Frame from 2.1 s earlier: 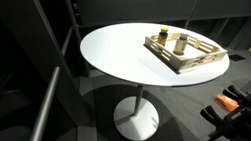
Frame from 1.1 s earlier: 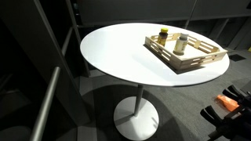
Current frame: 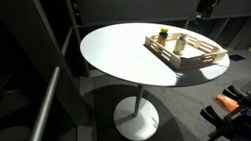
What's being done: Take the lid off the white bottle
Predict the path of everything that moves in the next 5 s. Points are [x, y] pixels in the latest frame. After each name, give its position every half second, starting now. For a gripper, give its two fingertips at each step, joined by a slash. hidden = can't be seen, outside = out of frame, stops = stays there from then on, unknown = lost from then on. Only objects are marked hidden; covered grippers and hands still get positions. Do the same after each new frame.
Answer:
white bottle: [181, 45] [181, 45] [181, 45] [181, 45] [181, 44] [181, 44] [180, 41] [181, 41] [183, 42] [185, 44] [187, 43]
white bottle lid: [184, 35] [184, 35] [184, 35] [184, 35] [185, 34] [185, 34] [184, 31] [185, 31] [187, 33] [188, 34] [191, 33]
gripper: [206, 19]/[197, 24] [198, 27]/[189, 32] [192, 28]/[184, 33] [190, 30]/[183, 34] [190, 31]/[183, 35] [188, 33]/[184, 35] [187, 30]/[183, 32] [188, 30]/[185, 33] [189, 33]/[187, 36] [190, 33]/[189, 36] [190, 31]/[192, 35]

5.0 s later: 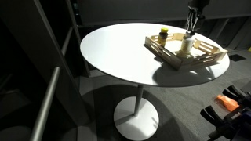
gripper: [190, 31]/[192, 35] [188, 28]/[191, 32] [190, 26]/[190, 30] [195, 33]/[192, 36] [195, 33]/[192, 37] [193, 31]/[192, 36] [189, 31]/[191, 36] [188, 30]/[192, 34] [191, 26]/[193, 30] [193, 31]/[191, 35] [193, 34]/[190, 38]

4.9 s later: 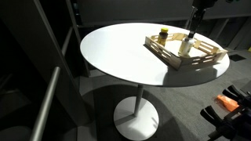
white bottle lid: [191, 36] [192, 36] [193, 35] [193, 34] [193, 33] [196, 26] [199, 25] [197, 30] [193, 35] [188, 36] hidden
gripper: [193, 34]/[191, 38] [195, 34]/[191, 38] [198, 35]/[194, 38] [197, 33]/[194, 37] [196, 31]/[194, 35] [199, 24]/[196, 27] [203, 24]/[199, 27] [201, 30]/[197, 33] [196, 35]/[192, 38] [191, 39]/[186, 41] [190, 37]/[182, 41]

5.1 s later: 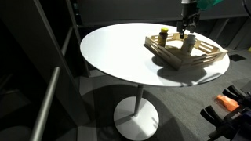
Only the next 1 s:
gripper: [191, 33]/[182, 39] [203, 19]/[192, 23] [218, 5]/[207, 8]

